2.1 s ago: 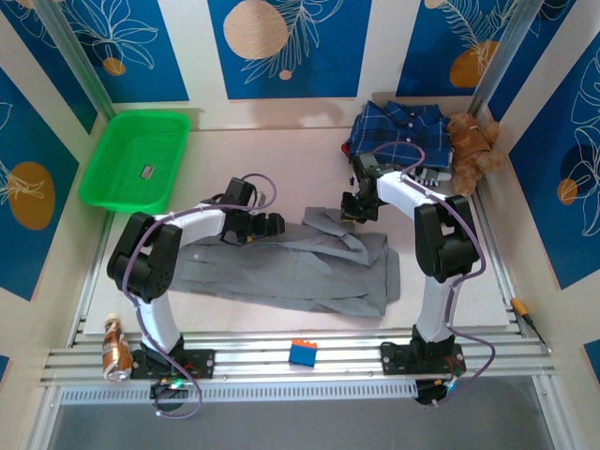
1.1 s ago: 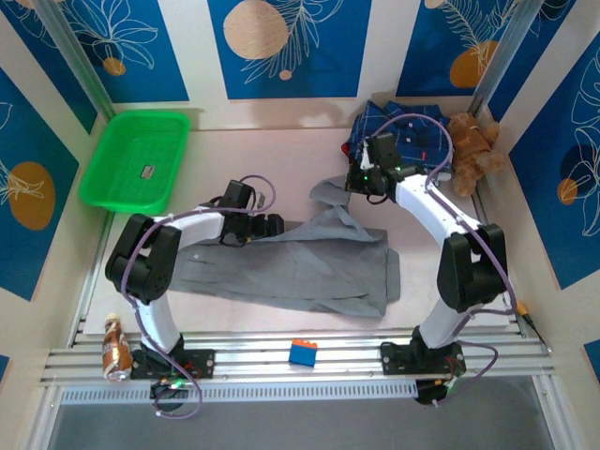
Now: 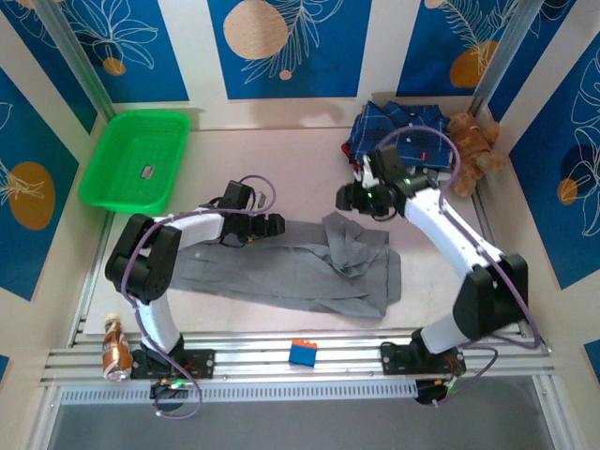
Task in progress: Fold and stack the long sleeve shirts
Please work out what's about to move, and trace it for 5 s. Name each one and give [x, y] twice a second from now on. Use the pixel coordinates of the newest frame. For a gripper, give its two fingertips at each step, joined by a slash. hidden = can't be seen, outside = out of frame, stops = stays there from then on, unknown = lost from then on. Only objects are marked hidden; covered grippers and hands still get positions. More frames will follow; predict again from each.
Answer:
robot's right gripper: [340, 204]/[360, 207] [320, 225]/[335, 221] [332, 225]/[334, 225] [333, 184]/[333, 184] [339, 182]/[339, 182] [338, 158]/[338, 158] [318, 168]/[335, 173] [294, 207]/[311, 205] [309, 208]/[315, 207] [317, 193]/[317, 193] [329, 177]/[329, 177]

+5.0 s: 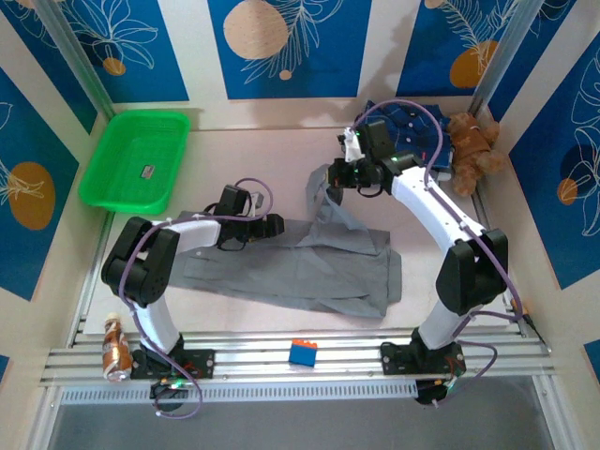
grey long sleeve shirt: [290, 259] [291, 260] [291, 259] [290, 260] [289, 260] [287, 263] [285, 267] [285, 267] [284, 262] [282, 252] [281, 241]
robot's left gripper: [261, 237]/[282, 233] [261, 237]/[282, 233] [261, 238]/[281, 233] [261, 238]/[281, 234] [258, 240]/[278, 237] [255, 241]/[276, 237] [251, 249]/[273, 244] [251, 249]/[273, 244] [254, 245]/[275, 239] [255, 231]/[275, 222] [253, 221]/[273, 212]
robot's right gripper: [330, 177]/[330, 177] [361, 211]/[361, 211] [370, 184]/[382, 187] [330, 212]/[340, 214] [364, 241]/[371, 245] [352, 206]/[368, 213] [311, 189]/[327, 192] [317, 194]/[331, 195] [321, 192]/[321, 192] [296, 126]/[296, 126] [305, 128]/[305, 128]

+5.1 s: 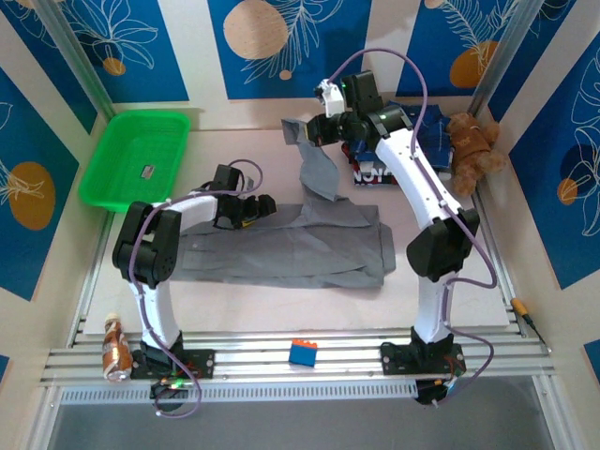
robot's left gripper: [253, 221]/[273, 213] [254, 219]/[273, 211] [254, 219]/[274, 211] [234, 208]/[253, 194] [223, 197]/[243, 184] [237, 219]/[257, 207] [254, 242]/[274, 233] [255, 242]/[275, 232] [256, 239]/[276, 230] [253, 239]/[273, 229] [209, 229]/[232, 214]
robot's right gripper: [307, 132]/[307, 132] [304, 174]/[304, 173] [279, 209]/[280, 209] [266, 222]/[266, 222] [266, 217]/[266, 217] [322, 180]/[322, 180] [330, 128]/[330, 128] [310, 87]/[310, 87] [291, 119]/[291, 119] [296, 187]/[296, 187] [263, 253]/[263, 253]

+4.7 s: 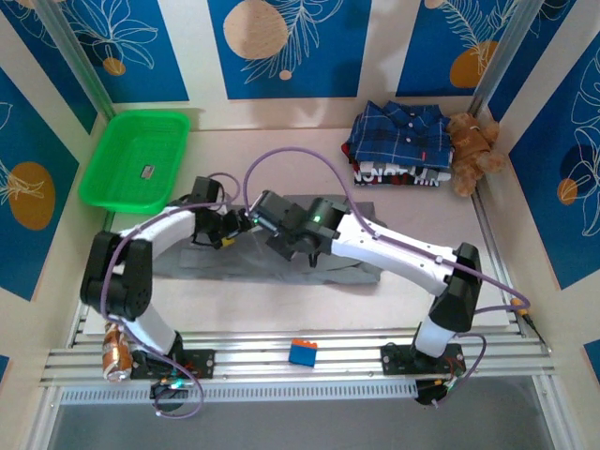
robot's left gripper: [235, 239]/[256, 227] [195, 225]/[218, 209] [203, 244]/[227, 227] [215, 272]/[237, 257] [229, 264]/[240, 256] [221, 248]/[222, 247] [191, 239]/[192, 239] [190, 234]/[192, 234] [193, 232]/[195, 231] [193, 234]/[195, 234] [190, 224]/[192, 224]
robot's right gripper: [287, 229]/[287, 229] [243, 259]/[243, 259] [241, 232]/[261, 233] [291, 219]/[318, 222] [316, 240]/[342, 243] [331, 246]/[357, 253] [344, 238]/[370, 247] [350, 227]/[372, 236] [344, 210]/[344, 210] [337, 217]/[337, 217] [337, 222]/[337, 223]

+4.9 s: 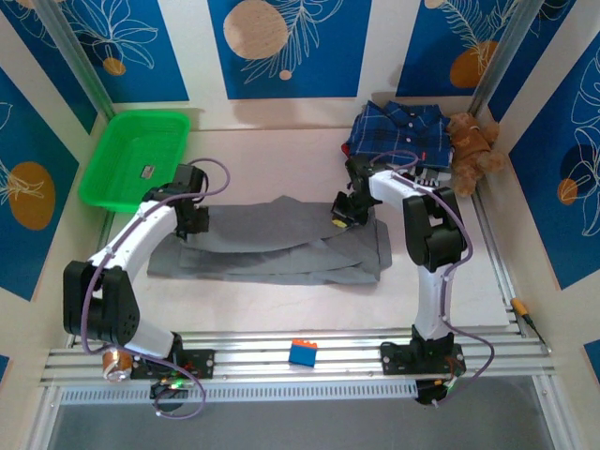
grey long sleeve shirt: [273, 242] [273, 242] [273, 242] [273, 242] [265, 238] [250, 235] [241, 236] stops
robot's left gripper: [190, 225]/[193, 225] [183, 236]/[187, 236] [168, 216]/[199, 212] [210, 233]/[224, 232] [202, 251]/[214, 248] [213, 280]/[225, 274] [222, 261]/[239, 247] [200, 240]/[220, 226] [199, 277]/[221, 266] [227, 286]/[246, 286] [239, 282]/[250, 284]
robot's right gripper: [337, 222]/[337, 223] [336, 222]/[336, 222] [334, 219]/[336, 220] [332, 228]/[336, 230] [318, 237]/[321, 238] [289, 191]/[293, 195] [282, 157]/[292, 166] [274, 194]/[290, 200] [275, 206]/[291, 209] [290, 230]/[306, 232] [300, 227]/[315, 231]

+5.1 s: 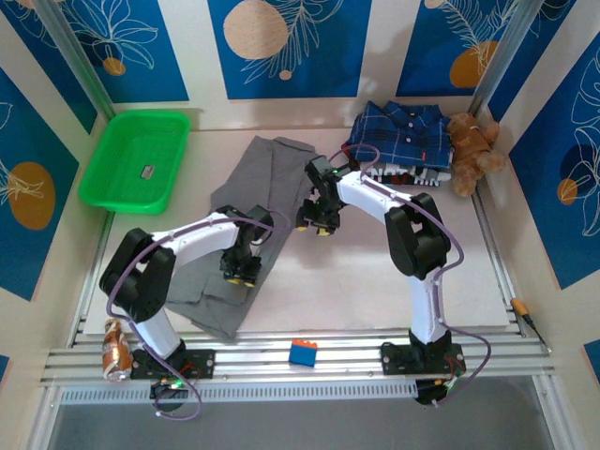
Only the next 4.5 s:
grey long sleeve shirt: [241, 236] [241, 236] [241, 236] [243, 238] [248, 244] [253, 249] [255, 247] [255, 249] stops
robot's left gripper: [239, 282]/[249, 284] [244, 285]/[247, 286] [246, 281]/[247, 281] [245, 259]/[245, 259] [230, 230]/[231, 230] [240, 206]/[240, 206] [238, 124]/[239, 124] [270, 148]/[271, 149] [276, 167]/[277, 167] [300, 183]/[301, 183]
robot's right gripper: [302, 228]/[318, 232] [304, 226]/[320, 230] [287, 193]/[300, 197] [297, 195]/[300, 197] [319, 241]/[322, 244] [318, 223]/[330, 235] [335, 224]/[349, 235] [344, 222]/[357, 234] [315, 233]/[324, 240] [319, 200]/[325, 208]

